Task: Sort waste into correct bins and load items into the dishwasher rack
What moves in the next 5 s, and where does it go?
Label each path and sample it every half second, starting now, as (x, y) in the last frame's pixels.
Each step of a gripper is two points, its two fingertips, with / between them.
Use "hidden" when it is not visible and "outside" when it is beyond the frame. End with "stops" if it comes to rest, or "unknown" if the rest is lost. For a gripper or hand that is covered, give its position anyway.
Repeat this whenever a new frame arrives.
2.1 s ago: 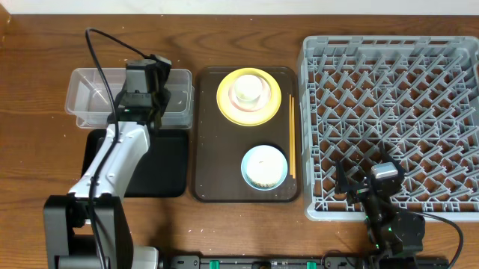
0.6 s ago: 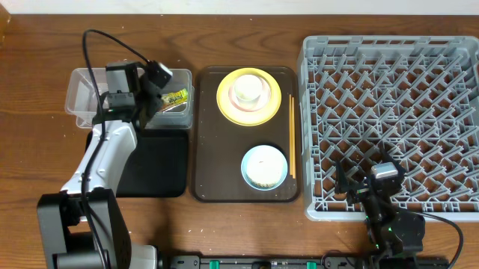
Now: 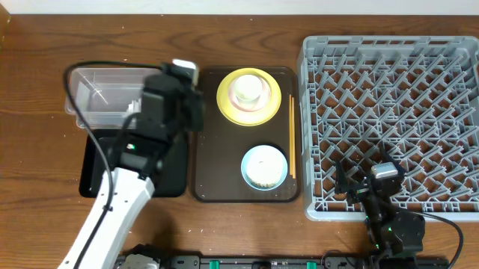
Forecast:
light blue bowl: (264, 167) (264, 167) (264, 167) (264, 167) (264, 167) (264, 167) (260, 167) (244, 167) (236, 166) stops
leftover white rice: (264, 169) (264, 169) (264, 169) (264, 169) (264, 169) (264, 169) (260, 169) (244, 169) (236, 167) stops
robot's left gripper: (187, 91)/(199, 94) (220, 143)/(231, 147) (236, 167)/(252, 173) (235, 174)/(251, 180) (237, 169)/(252, 173) (237, 168)/(247, 171) (234, 166)/(242, 168) (207, 159)/(215, 162) (193, 155)/(203, 159) (210, 156)/(222, 158) (213, 160)/(225, 162)

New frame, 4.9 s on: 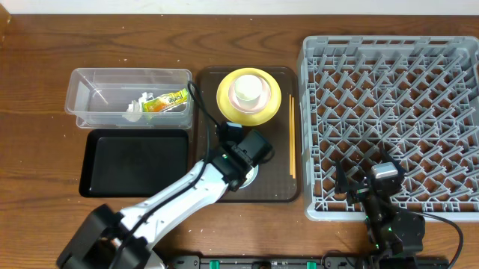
light blue bowl: (236, 166) (236, 166) (235, 166) (234, 165) (226, 163) (219, 160) stops
leftover white rice: (236, 167) (236, 167) (236, 167) hidden hidden (218, 161) hidden hidden hidden hidden hidden
robot's left gripper: (214, 159)/(226, 160) (213, 161)/(225, 163) (211, 164)/(222, 166) (203, 159)/(212, 161) (198, 155)/(206, 155) (202, 149)/(210, 149) (225, 156)/(232, 155) (235, 159)/(242, 158) (236, 161)/(243, 162) stops

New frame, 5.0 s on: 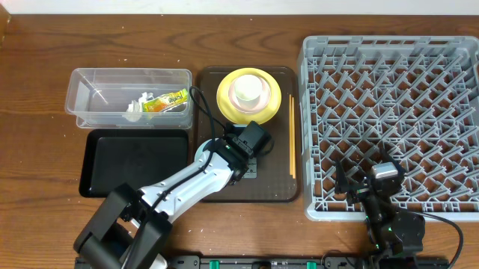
light blue bowl: (217, 160) (216, 160) (204, 146) (159, 143) (152, 136) (150, 140) (136, 138) (134, 135) (136, 133) (137, 135) (139, 137)
leftover white rice: hidden hidden hidden (158, 150) (147, 146) (144, 155) (133, 164) (132, 167) stops
robot's left gripper: (235, 165)/(242, 165) (238, 162)/(238, 162) (225, 147)/(226, 147) (177, 131)/(178, 131) (157, 125)/(158, 124) (152, 131)/(152, 131) (131, 129)/(131, 128) stops

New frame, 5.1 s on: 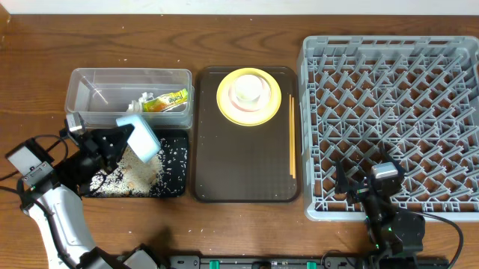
light blue bowl: (139, 137) (139, 134) (138, 132) (138, 132) (143, 130) (188, 136) (231, 166) (235, 172) (237, 168) stops
robot's left gripper: (132, 127)/(132, 126) (130, 123)/(130, 123) (134, 123)/(133, 122) (132, 121)/(132, 121) (135, 120)/(135, 119) (192, 126)/(192, 126) (247, 161)/(248, 161) (239, 166)/(253, 168) (225, 151)/(240, 151) (165, 158)/(187, 150) (161, 161)/(191, 149)

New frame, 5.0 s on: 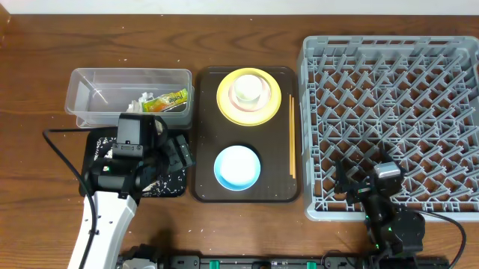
robot's right gripper: (337, 157)/(377, 149) (347, 154)/(389, 149) (331, 140)/(370, 138) (319, 145)/(351, 147) (314, 140)/(328, 140) (268, 140)/(284, 136) (269, 152)/(283, 150) (257, 158)/(269, 156) (266, 149)/(279, 148) (282, 146)/(296, 147) (281, 148)/(295, 151)

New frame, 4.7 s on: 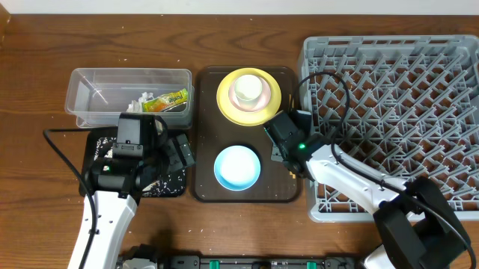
wooden chopstick: (290, 135) (289, 135) (287, 135) (286, 134) (284, 134) (283, 134) (286, 109) (304, 116) (319, 121) hidden (315, 126)
robot's right gripper: (283, 145)/(296, 147) (280, 149)/(294, 152) (280, 152)/(290, 154) (276, 140)/(287, 141) (278, 143)/(288, 144) (283, 141)/(283, 141) (293, 111)/(293, 111) (330, 115)/(330, 115) (319, 122)/(329, 121) (310, 122)/(321, 121) (282, 121)/(292, 120)

